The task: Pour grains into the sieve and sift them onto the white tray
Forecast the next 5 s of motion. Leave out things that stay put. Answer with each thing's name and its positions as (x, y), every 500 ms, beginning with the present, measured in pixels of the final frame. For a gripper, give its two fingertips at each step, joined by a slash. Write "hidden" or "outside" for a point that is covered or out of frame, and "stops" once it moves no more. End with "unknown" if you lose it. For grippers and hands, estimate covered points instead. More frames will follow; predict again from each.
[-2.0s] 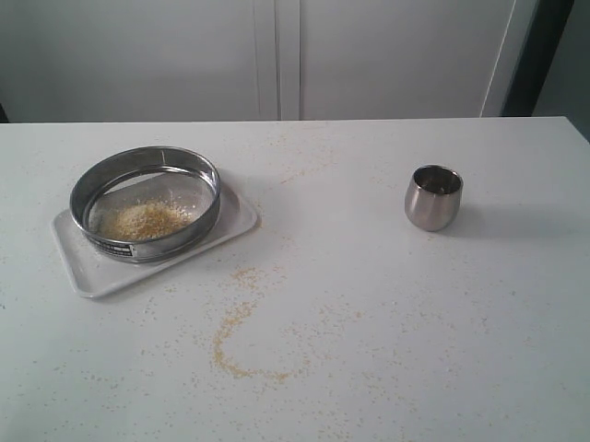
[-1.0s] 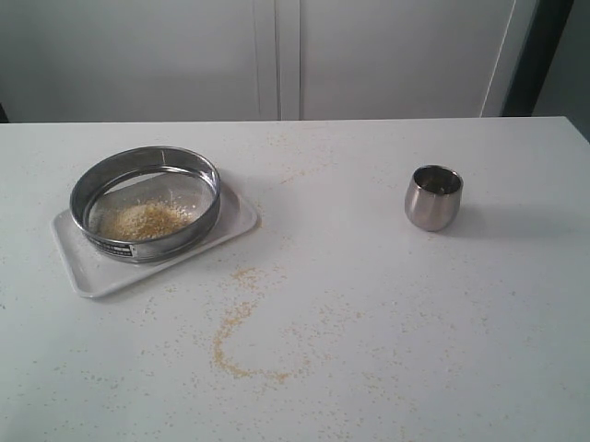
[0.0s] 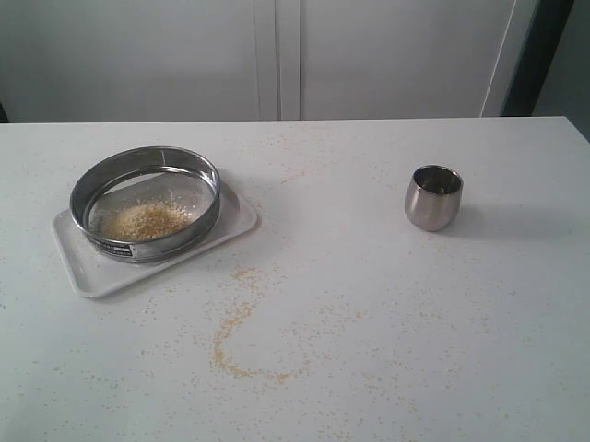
robot's left gripper: outside outside outside outside outside outside outside outside (33, 190)/(36, 190) (67, 176)/(71, 176) (73, 179)/(76, 179)

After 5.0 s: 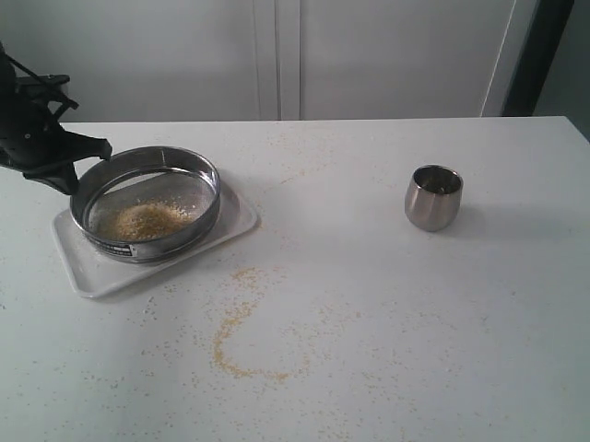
round metal sieve: (146, 204) (146, 204) (145, 206) (150, 206) (162, 191) (154, 197) (159, 201) (165, 204) (158, 203) (144, 199) (155, 197)
robot's left gripper: (73, 183)/(76, 183) (63, 204)/(94, 201) (69, 213)/(93, 209) (79, 210)/(86, 209) (89, 193)/(96, 191) (83, 199)/(91, 197) (95, 196)/(103, 195) (80, 205)/(88, 203) (96, 212)/(104, 210) (103, 201)/(111, 199) (70, 208)/(79, 205)

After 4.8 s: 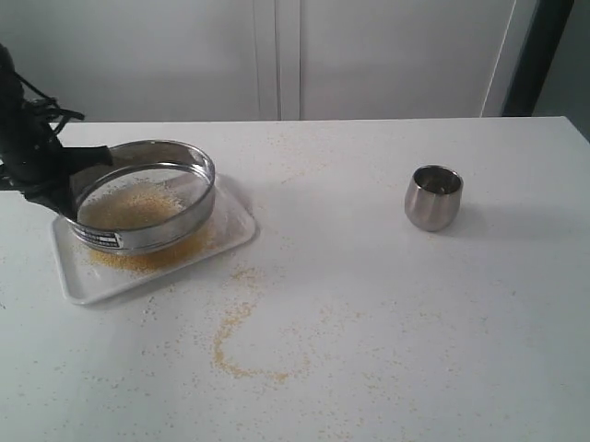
round metal sieve: (139, 197) (173, 196) (152, 195) (141, 199) (132, 202) (134, 207) (135, 211) (138, 210) (140, 201) (143, 205) (144, 205)
robot's left gripper: (80, 206)/(88, 203) (102, 200)/(110, 198) (73, 211)/(81, 208) (91, 202)/(99, 199) (79, 201)/(87, 199) (79, 203)/(88, 201) (56, 209)/(64, 206) (98, 210)/(106, 207) (71, 210)/(79, 207) (82, 211)/(90, 209) (83, 210)/(91, 208)

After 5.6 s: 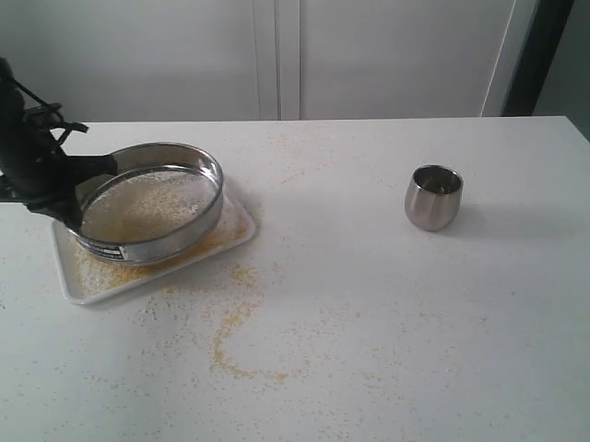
round metal sieve: (145, 203) (147, 208) (131, 205) (118, 199) (124, 196) (138, 196) (150, 193) (159, 189) (157, 185) (137, 183) (150, 180)
robot's left gripper: (71, 213)/(79, 210) (72, 212)/(80, 210) (68, 213)/(77, 211) (69, 205)/(78, 203) (47, 203)/(56, 200) (84, 196)/(92, 194) (62, 205)/(71, 203) (61, 201)/(69, 198) (79, 204)/(87, 202) (77, 190)/(85, 187) (74, 200)/(82, 196)

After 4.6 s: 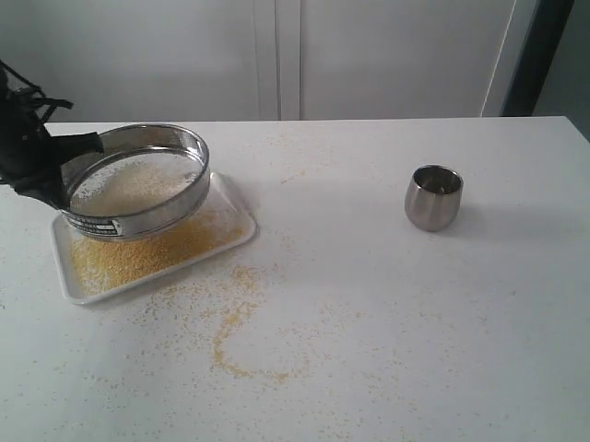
round metal sieve: (133, 182) (154, 180) (139, 209) (142, 212) (137, 206) (139, 207) (167, 213) (171, 212) (161, 214) (186, 217) (248, 248)
robot's left gripper: (72, 196)/(80, 193) (99, 195)/(107, 192) (73, 211)/(82, 209) (66, 212)/(74, 209) (73, 210)/(81, 207) (68, 220)/(76, 217) (80, 216)/(88, 213) (90, 214)/(98, 211) (96, 221)/(104, 218) (110, 206)/(118, 204) (177, 231)/(186, 231)

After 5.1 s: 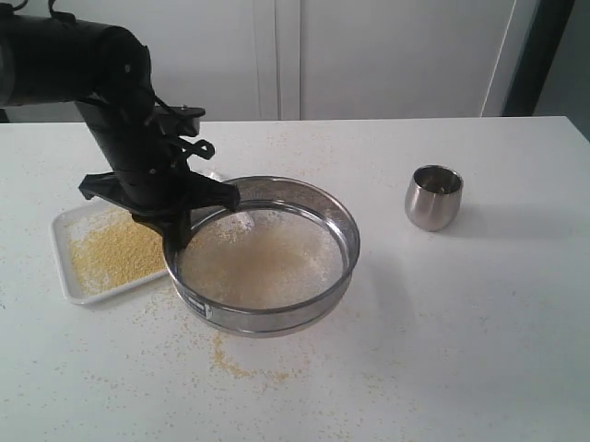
round metal sieve: (262, 256) (331, 259) (330, 289) (330, 311) (330, 315) stops
robot's left gripper: (189, 235)/(197, 235) (256, 229)/(264, 230) (261, 259)/(269, 259) (261, 280)/(269, 281) (250, 279)/(284, 282) (243, 278)/(292, 283) (240, 259)/(289, 263) (248, 233)/(253, 234) (213, 235)/(217, 235) (133, 204)/(137, 204) (40, 183)/(45, 183)

